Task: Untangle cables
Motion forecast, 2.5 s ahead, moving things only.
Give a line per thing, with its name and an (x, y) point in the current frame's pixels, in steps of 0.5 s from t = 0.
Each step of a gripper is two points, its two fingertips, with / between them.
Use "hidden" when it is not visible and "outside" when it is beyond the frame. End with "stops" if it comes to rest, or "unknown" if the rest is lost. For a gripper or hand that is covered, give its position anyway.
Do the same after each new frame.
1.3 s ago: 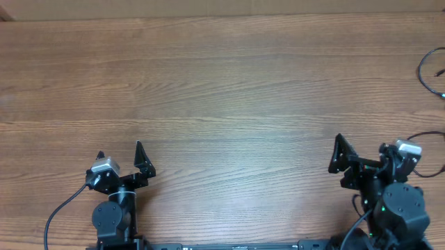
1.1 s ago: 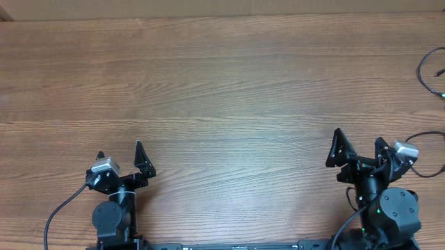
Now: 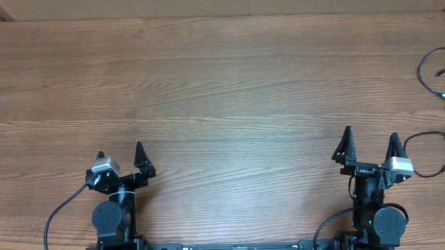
robot's right gripper: (349, 128)/(391, 133) (340, 133)/(381, 137) (333, 138)/(372, 140) (329, 139)/(367, 139) stops

